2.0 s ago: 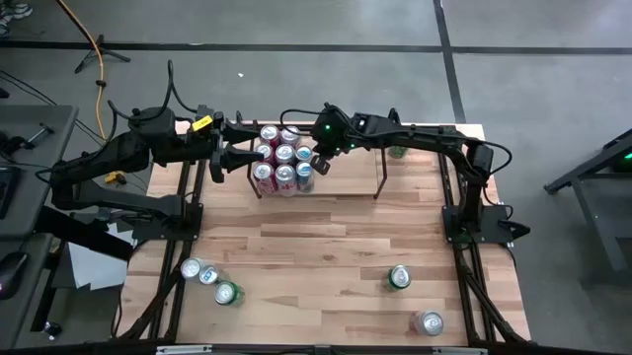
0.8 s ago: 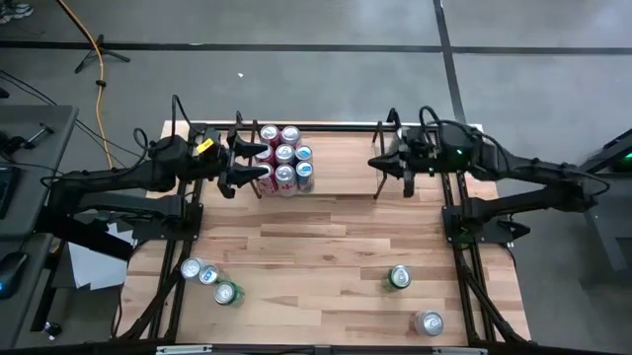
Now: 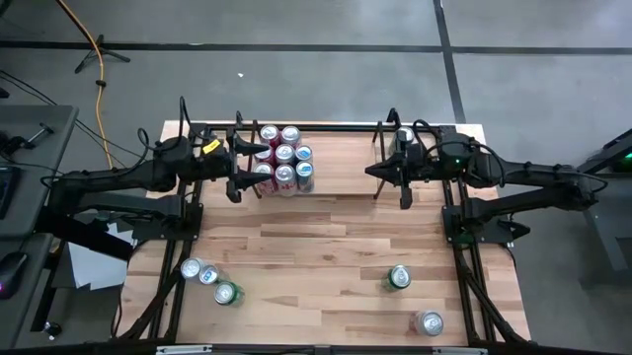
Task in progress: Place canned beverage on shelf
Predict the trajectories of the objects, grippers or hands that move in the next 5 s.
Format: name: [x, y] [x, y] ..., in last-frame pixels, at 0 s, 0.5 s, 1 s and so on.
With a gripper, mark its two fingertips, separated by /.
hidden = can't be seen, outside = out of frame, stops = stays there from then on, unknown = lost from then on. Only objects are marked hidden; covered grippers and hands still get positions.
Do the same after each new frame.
slim blue and silver can: [212, 275] [212, 275] [212, 275] [212, 275] hidden hidden hidden [283, 182] [296, 146] [301, 147] [314, 146]
robot's left gripper: [269, 149]/[271, 169] [265, 175]/[265, 192] [216, 252]/[212, 272] [211, 262]/[204, 281] [215, 261]/[208, 280] [216, 265]/[212, 277] [217, 219]/[217, 230] [265, 167]/[269, 171] [276, 140]/[281, 139] [288, 140]/[294, 140] [289, 139]/[294, 140]
robot's right gripper: [365, 170]/[365, 170] [365, 169]/[365, 169] [365, 170]/[365, 170] [365, 168]/[365, 168] [365, 168]/[365, 168] [365, 169]/[365, 169] [362, 167]/[362, 167] [334, 193]/[330, 175] [310, 155]/[319, 125] [296, 162]/[305, 134] [297, 154]/[305, 134]

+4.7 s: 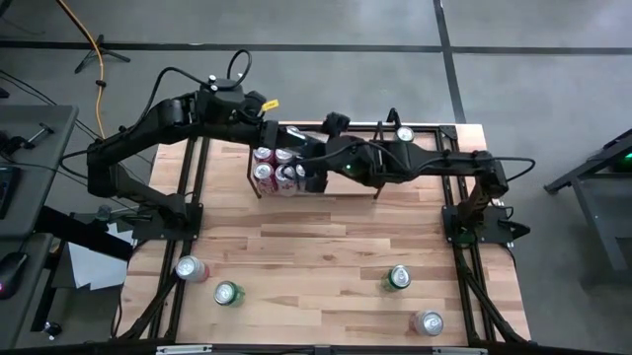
slim blue and silver can: [302, 147] [321, 146] [339, 153] [336, 168] [328, 175] [324, 174] [313, 166] [309, 172] [315, 180] stops
robot's left gripper: [289, 140]/[294, 140] [288, 138]/[295, 141] [269, 130]/[275, 137] [305, 157]/[305, 166] [322, 158]/[322, 177] [329, 150]/[330, 171] [326, 151]/[327, 158] [307, 154]/[309, 161] [325, 169]/[327, 178] [324, 168]/[326, 176] [323, 164]/[327, 181]
robot's right gripper: [297, 157]/[306, 130] [302, 155]/[307, 138] [344, 163]/[349, 148] [329, 175]/[330, 165] [320, 179]/[322, 167] [315, 181]/[317, 169] [315, 184]/[317, 169] [328, 183]/[331, 162] [324, 182]/[326, 160] [317, 190]/[318, 167] [317, 184]/[319, 169]

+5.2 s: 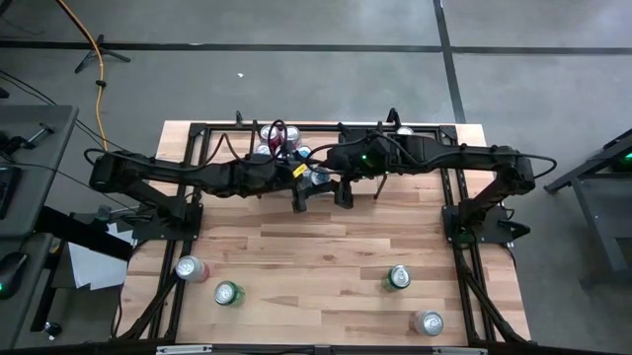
slim blue and silver can: [318, 182] [335, 179] [328, 142] [320, 137] [313, 141] [314, 137] [313, 140] [312, 144] stops
robot's left gripper: [322, 163]/[327, 183] [305, 165]/[307, 185] [244, 124]/[248, 144] [253, 132]/[255, 151] [252, 130]/[254, 149] [250, 126]/[251, 145] stops
robot's right gripper: [318, 184]/[319, 169] [336, 180]/[338, 164] [325, 143]/[331, 129] [314, 133]/[321, 123] [309, 135]/[315, 125] [310, 133]/[315, 123] [307, 135]/[312, 125] [304, 139]/[311, 126] [317, 122]/[326, 110] [318, 137]/[332, 133] [319, 133]/[322, 132]

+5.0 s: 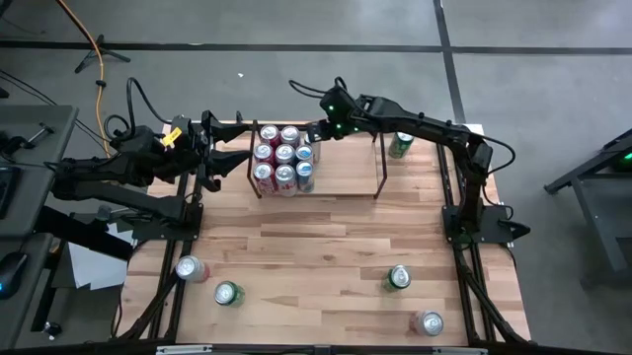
robot's left gripper: [249, 127]/[250, 146] [250, 128]/[251, 147] [254, 131]/[255, 149] [254, 131]/[255, 149] [254, 131]/[255, 149] [254, 131]/[255, 149] [256, 132]/[257, 150] [256, 132]/[257, 150] [256, 132]/[257, 150] [257, 141]/[259, 159] [264, 149]/[265, 166]
robot's right gripper: [319, 133]/[322, 132] [310, 140]/[310, 140] [312, 140]/[312, 140] [320, 139]/[320, 139] [324, 133]/[324, 133] [334, 116]/[334, 116] [334, 134]/[334, 134] [323, 131]/[323, 131] [313, 139]/[313, 139] [336, 125]/[336, 125] [357, 154]/[357, 154]

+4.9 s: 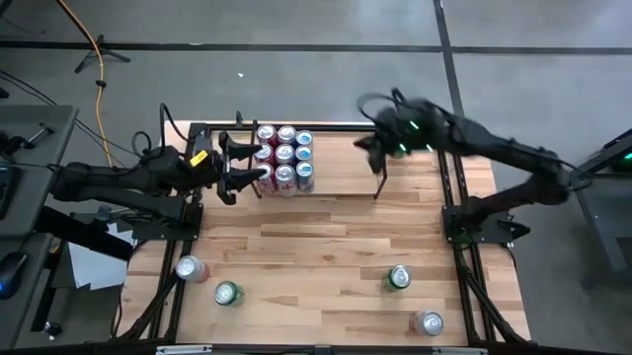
silver and pink can: [193, 269] [193, 269] [193, 269] [193, 269] [193, 269] [193, 270] [194, 270] [195, 270] [206, 256] [223, 239] [251, 218]
robot's left gripper: [263, 148]/[264, 165] [265, 150]/[267, 167] [265, 151]/[267, 169] [257, 175]/[258, 194] [205, 228]/[209, 244] [185, 245]/[184, 265] [187, 253]/[183, 273] [193, 253]/[191, 273] [189, 261]/[187, 275] [219, 193]/[222, 206] [266, 168]/[267, 185]
robot's right gripper: [354, 143]/[354, 143] [361, 163]/[361, 163] [359, 166]/[361, 154] [358, 173]/[361, 153] [358, 175]/[362, 155] [359, 178]/[363, 159] [359, 179]/[363, 159] [359, 176]/[365, 158] [359, 176]/[365, 158] [359, 176]/[365, 158] [343, 195]/[335, 179]

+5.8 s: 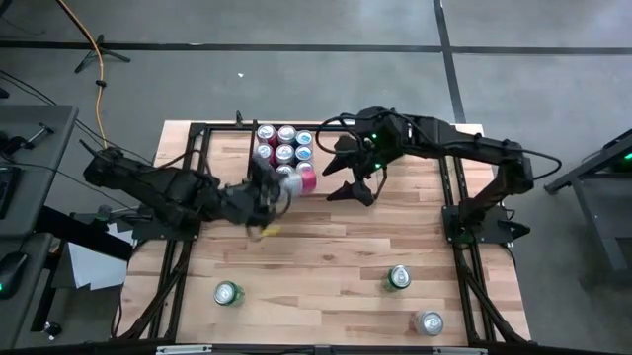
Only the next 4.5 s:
silver and pink can: [296, 183] [300, 172] [303, 161] [304, 155] [307, 155] [329, 155] [355, 161] [351, 174] [341, 181] [336, 183]
robot's left gripper: [288, 173]/[284, 185] [286, 151]/[292, 162] [287, 147]/[292, 158] [287, 144]/[293, 155] [289, 142]/[295, 153] [275, 131]/[281, 147] [270, 152]/[271, 166] [304, 160]/[303, 176] [306, 158]/[304, 177] [326, 159]/[326, 176]
robot's right gripper: [328, 198]/[324, 176] [319, 168]/[322, 139] [310, 169]/[316, 141] [302, 172]/[307, 145] [299, 168]/[304, 145] [330, 166]/[334, 145] [345, 173]/[344, 160] [348, 186]/[335, 175] [338, 193]/[328, 182] [332, 193]/[326, 181]

